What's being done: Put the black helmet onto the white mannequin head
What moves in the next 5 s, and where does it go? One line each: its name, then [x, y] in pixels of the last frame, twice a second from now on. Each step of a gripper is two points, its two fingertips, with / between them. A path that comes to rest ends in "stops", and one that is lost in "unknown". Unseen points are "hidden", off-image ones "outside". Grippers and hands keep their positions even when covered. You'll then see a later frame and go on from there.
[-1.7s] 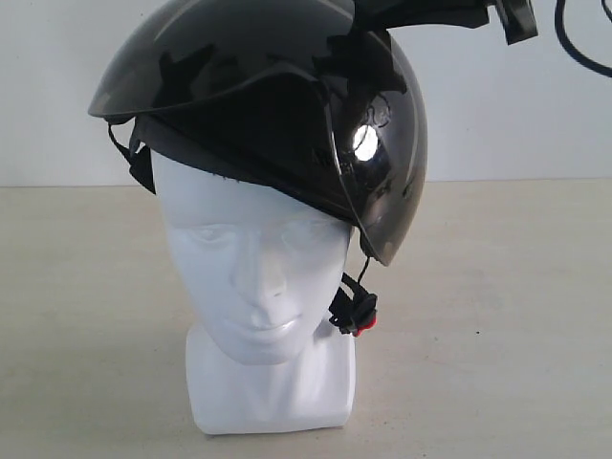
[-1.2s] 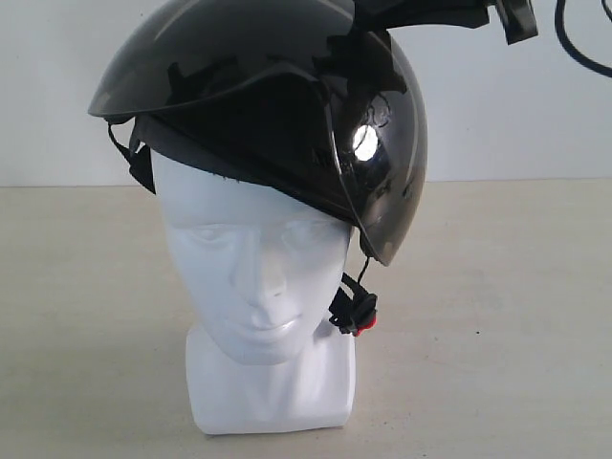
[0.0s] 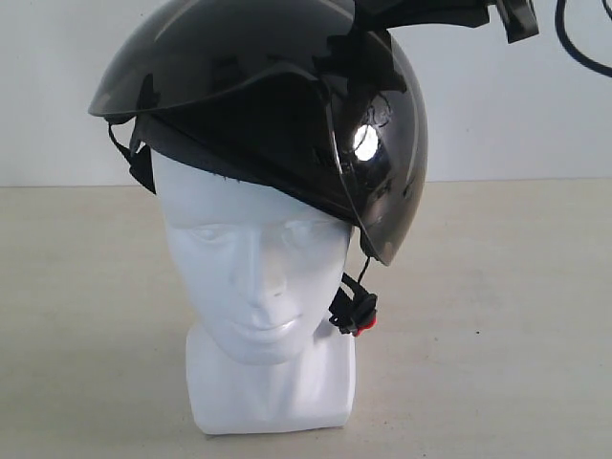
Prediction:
black helmet with tinted visor: [267, 115] [267, 115] [267, 115] [267, 115] [267, 115] [265, 121] [258, 146] [257, 154] [257, 166] [257, 174] [258, 174]
left gripper: outside outside outside outside outside outside [168, 6]/[160, 12] [164, 28]/[155, 40] [149, 52]/[141, 66] [135, 73]/[126, 87] [128, 71]/[118, 87]
right gripper: [356, 15]/[359, 28] [356, 15]/[359, 28] [356, 15]/[359, 28] [355, 13]/[359, 26] [351, 3]/[355, 12] [337, 10]/[341, 21] [287, 12]/[296, 24] [281, 27]/[290, 40] [252, 51]/[260, 66] [239, 60]/[248, 78] [289, 12]/[300, 29]

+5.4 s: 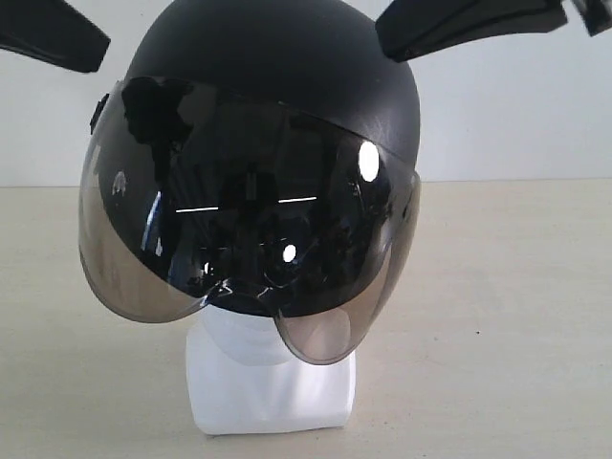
left gripper: [106, 50]/[98, 68] [158, 2]/[150, 7] [145, 56]/[135, 68] [133, 110]/[121, 129] [137, 125]/[125, 145] [142, 141]/[129, 161] [153, 113]/[142, 137] [140, 145]/[126, 161] [171, 117]/[158, 139] [164, 149]/[151, 172] [151, 138]/[139, 160]
right gripper: [378, 31]/[390, 55] [447, 57]/[447, 83] [379, 105]/[382, 129] [312, 153]/[318, 175] [317, 172]/[320, 196] [321, 190]/[323, 216] [323, 191]/[326, 219] [321, 195]/[324, 222] [323, 203]/[327, 233] [328, 254]/[331, 284] [338, 208]/[343, 236]

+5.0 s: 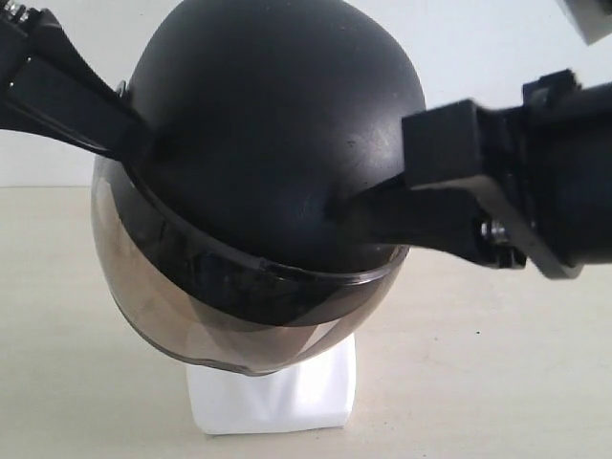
black helmet with tinted visor: [259, 181] [258, 181] [258, 181] [254, 180] [246, 180] [244, 179] [240, 179] [236, 178] [234, 178] [246, 178] [253, 178]
left gripper: [151, 138]/[139, 160] [63, 52]/[49, 76] [65, 41]/[52, 64] [84, 50]/[72, 73] [92, 59]/[80, 81] [89, 70]/[76, 92] [83, 94]/[69, 115] [78, 121]/[63, 141] [77, 123]/[62, 142] [89, 105]/[76, 125] [71, 66]/[59, 89]
right gripper: [338, 208]/[343, 236] [503, 113]/[505, 142] [483, 181]/[487, 201] [421, 206]/[426, 222] [393, 208]/[397, 223] [392, 185]/[398, 201] [392, 150]/[396, 167] [389, 115]/[392, 134] [388, 103]/[391, 123] [398, 102]/[401, 123] [414, 98]/[418, 120]

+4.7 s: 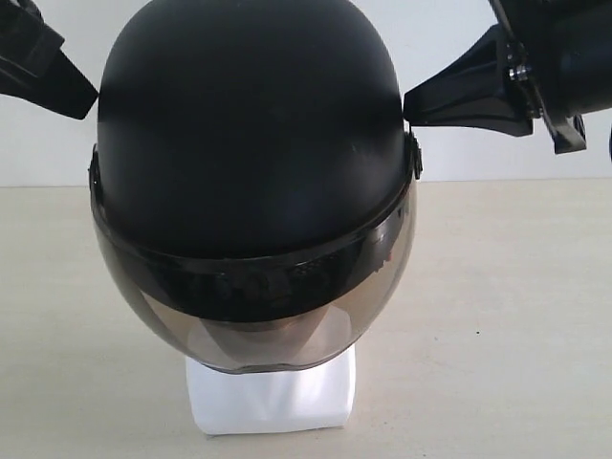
left gripper: [97, 97]/[84, 117] [55, 45]/[42, 70] outside outside outside outside outside outside outside outside outside
right gripper: [404, 100]/[408, 122] [421, 96]/[425, 119] outside outside outside outside outside outside outside outside outside

